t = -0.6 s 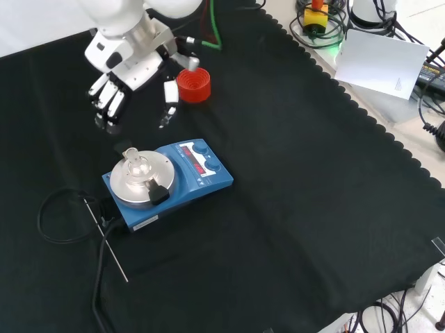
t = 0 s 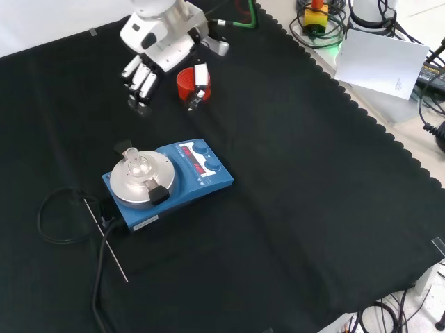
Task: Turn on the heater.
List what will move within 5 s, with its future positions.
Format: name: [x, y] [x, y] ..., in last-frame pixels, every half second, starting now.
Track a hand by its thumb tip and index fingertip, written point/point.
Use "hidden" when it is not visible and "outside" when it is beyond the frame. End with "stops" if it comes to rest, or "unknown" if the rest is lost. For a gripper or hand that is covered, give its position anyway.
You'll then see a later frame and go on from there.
white robot hand: [190, 110]/[144, 113] [209, 112]/[167, 120] [225, 115]/[187, 126] [230, 120]/[198, 133] [235, 125]/[204, 142] [241, 134]/[211, 152] [242, 137]/[213, 156] [243, 139]/[213, 159] [242, 141]/[213, 160] stops

